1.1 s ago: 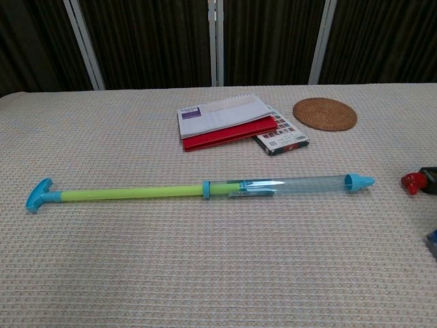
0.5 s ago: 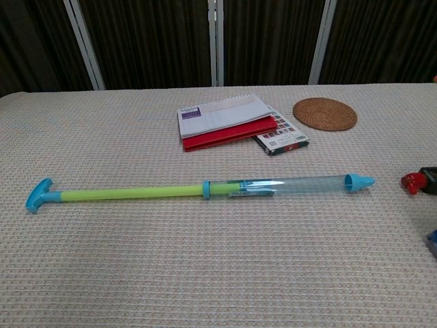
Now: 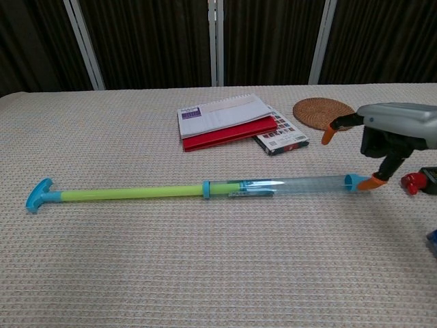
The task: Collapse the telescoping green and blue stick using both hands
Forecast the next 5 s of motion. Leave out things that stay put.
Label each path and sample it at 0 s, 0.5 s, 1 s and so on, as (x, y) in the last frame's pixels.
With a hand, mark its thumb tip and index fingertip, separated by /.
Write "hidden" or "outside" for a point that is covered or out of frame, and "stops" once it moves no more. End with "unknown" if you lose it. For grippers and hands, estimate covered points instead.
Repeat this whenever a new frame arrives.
green and blue telescoping stick: (201, 191) (201, 191) (201, 191) (205, 189) (206, 189) (204, 191) (203, 190) (205, 187) (211, 182) (216, 184) (219, 185)
left hand: outside outside outside (0, 164)/(18, 126) (55, 184)/(64, 170) (61, 199)/(69, 186) (59, 202)/(66, 188) (68, 195)/(72, 182) (95, 190)/(99, 178) (119, 193)/(123, 180) (108, 191)/(115, 161)
right hand: (357, 187)/(324, 143) (312, 196)/(294, 171) (305, 195)/(299, 182) (307, 195)/(301, 181) (308, 193)/(303, 179) (306, 195)/(301, 181) (305, 196)/(300, 181) (300, 195)/(295, 180) (282, 191)/(278, 176) (270, 194)/(264, 176) (287, 187)/(267, 151)

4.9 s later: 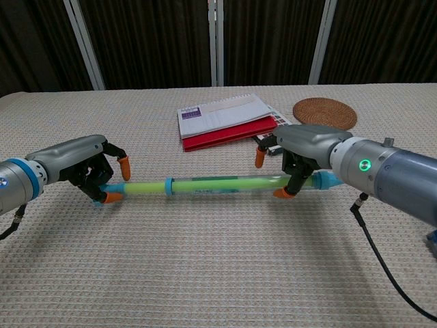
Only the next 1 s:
left hand: (123, 197)/(127, 180) (50, 166)/(65, 87) outside
right hand: (273, 193)/(258, 167) (340, 161)/(304, 85) outside

